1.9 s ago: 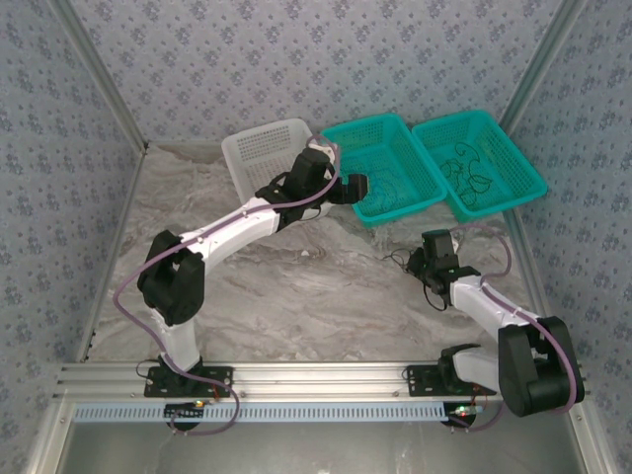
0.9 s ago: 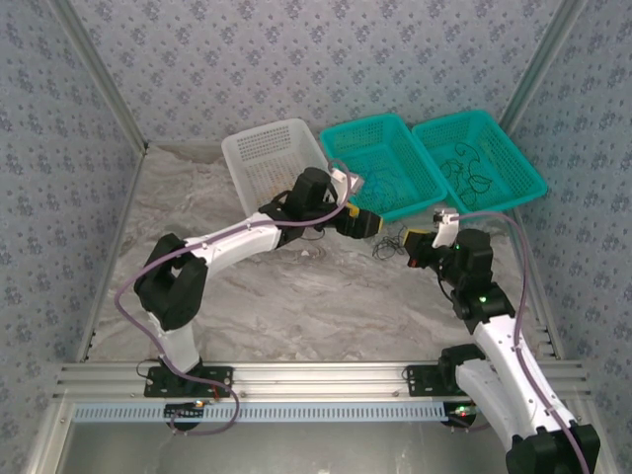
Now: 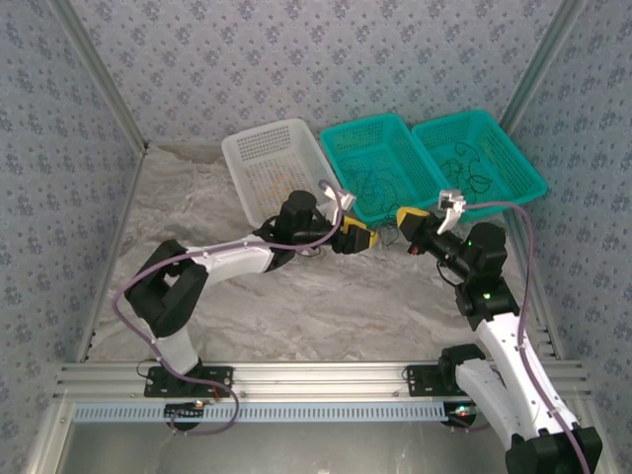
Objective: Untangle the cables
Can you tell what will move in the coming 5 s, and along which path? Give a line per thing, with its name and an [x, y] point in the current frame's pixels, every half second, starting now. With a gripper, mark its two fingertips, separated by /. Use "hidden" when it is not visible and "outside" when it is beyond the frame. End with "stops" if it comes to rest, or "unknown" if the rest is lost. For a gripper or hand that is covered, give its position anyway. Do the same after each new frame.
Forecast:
thin black cable: [387, 228] [386, 223] [385, 217] [410, 219] [395, 211] [385, 194] [373, 191] [354, 182] [286, 194] [324, 197] [350, 201]
robot's left gripper: [366, 229]/[376, 237] [380, 223]/[388, 230] [371, 218]/[377, 223] [333, 201]/[333, 201] [347, 205]/[358, 208] [363, 204]/[369, 213] [367, 201]/[370, 208] [315, 181]/[315, 181] [291, 175]/[291, 175] [337, 175]/[337, 175] [344, 189]/[344, 189]
robot's right gripper: [399, 211]/[400, 211] [398, 208]/[398, 208] [396, 204]/[396, 204] [434, 199]/[435, 199] [426, 197]/[426, 197] [409, 175]/[409, 175] [395, 174]/[395, 174] [460, 176]/[460, 177] [486, 196]/[488, 197] [374, 194]/[397, 188] [366, 192]/[377, 186]

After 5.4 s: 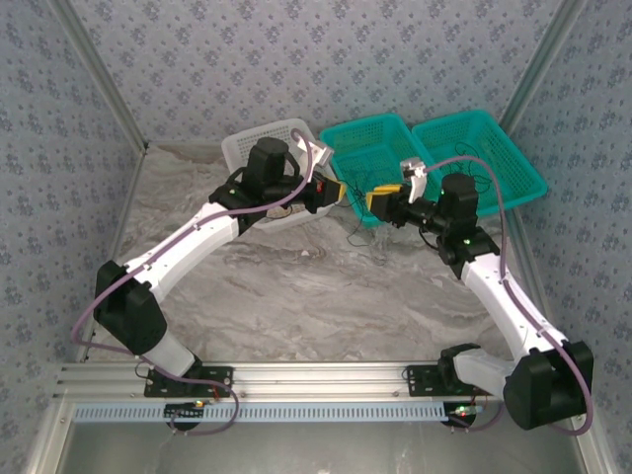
thin black cable: [357, 203] [341, 206] [326, 208] [310, 210] [337, 201] [361, 194] [369, 216] [357, 247] [353, 236] [394, 208] [457, 176]
robot's left gripper: [344, 189]/[344, 189] [346, 186]/[346, 186] [294, 166]/[294, 166] [258, 162]/[258, 162] [335, 161]/[335, 161] [355, 169]/[355, 169] [347, 159]/[354, 160] [277, 190]/[307, 180] [244, 195]/[275, 179] [183, 209]/[216, 189] [143, 230]/[178, 211]
robot's right gripper: [366, 196]/[375, 191] [365, 197]/[367, 196] [385, 229]/[385, 228] [371, 251]/[371, 251] [347, 222]/[370, 199] [354, 188]/[355, 188] [424, 158]/[426, 157] [346, 263]/[375, 255] [363, 254]/[370, 253] [413, 166]/[414, 166] [477, 132]/[478, 132]

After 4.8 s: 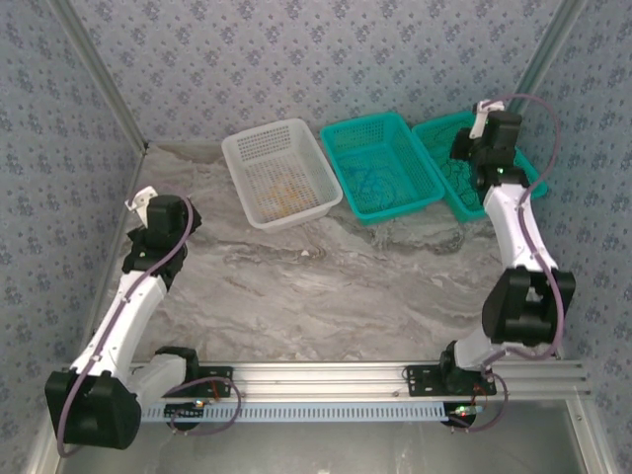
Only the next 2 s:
robot's left gripper: [146, 228]/[180, 207] [149, 227]/[184, 211] [168, 225]/[202, 216] [174, 215]/[209, 209] [173, 220]/[207, 216]
robot's right gripper: [465, 133]/[466, 133] [457, 148]/[492, 153] [448, 203]/[484, 214] [436, 227]/[470, 236] [420, 236]/[454, 238]

